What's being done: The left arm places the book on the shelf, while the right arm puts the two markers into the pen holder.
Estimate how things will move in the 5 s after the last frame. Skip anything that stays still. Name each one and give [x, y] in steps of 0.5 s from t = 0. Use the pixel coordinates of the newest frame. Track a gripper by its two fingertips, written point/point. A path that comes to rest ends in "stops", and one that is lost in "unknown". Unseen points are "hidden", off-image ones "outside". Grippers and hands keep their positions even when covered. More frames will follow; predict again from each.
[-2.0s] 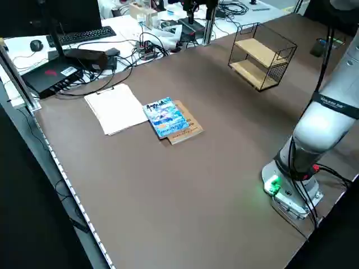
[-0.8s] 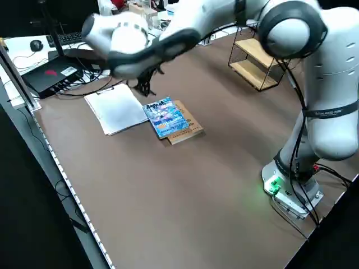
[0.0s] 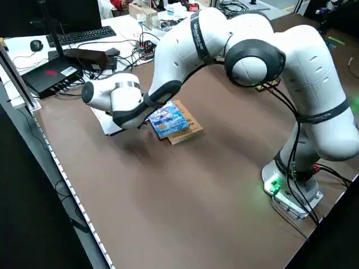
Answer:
blue book: [165, 117] [165, 117] [165, 117] [165, 114] [163, 110] [178, 90] [204, 59] [229, 43] [249, 39] [253, 42] [257, 45]
blue marker: [328, 44] [328, 44] [328, 44] [328, 37] [328, 25] hidden hidden hidden hidden hidden hidden
left gripper: [140, 127]/[146, 122] [146, 129]/[149, 120] [150, 128]/[151, 120] [151, 123]/[152, 118] [151, 117]/[152, 113] [166, 96]/[167, 92] [191, 64]/[192, 60] [217, 47]/[218, 43] [238, 42]/[239, 38] [242, 45]/[243, 41] [247, 49]/[248, 45]
right gripper: [319, 33]/[325, 29] [319, 42]/[326, 37] [321, 44]/[326, 40] [322, 36]/[325, 34] [322, 24]/[324, 22] outside outside outside outside outside outside

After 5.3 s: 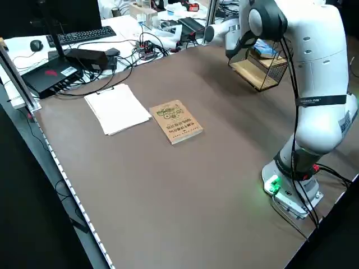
green marker: hidden hidden hidden hidden hidden hidden hidden [336, 40] [336, 40] [334, 36] [329, 26]
left gripper: [250, 51]/[251, 47] [249, 53]/[251, 46] [241, 54]/[246, 44] [222, 52]/[231, 43] [203, 51]/[216, 42] [197, 42]/[212, 36] [199, 30]/[215, 25] [201, 18]/[218, 14] stops
right gripper: outside outside outside outside outside outside outside [329, 41]/[335, 35] [331, 40]/[335, 36] [330, 36]/[333, 34] [327, 26]/[330, 24]

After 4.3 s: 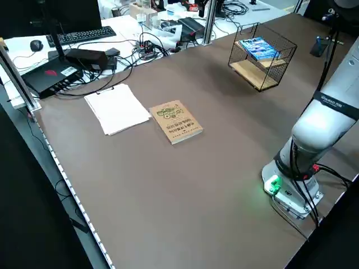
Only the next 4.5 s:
green marker: [336, 40] [331, 29] [327, 28] [324, 31] [323, 37] [322, 46] stops
right gripper: [332, 40]/[334, 37] [328, 30]/[331, 27] [325, 27]/[328, 25] [323, 27]/[326, 25] [320, 28]/[325, 26] [318, 30]/[326, 25] [320, 19]/[328, 16] outside outside outside

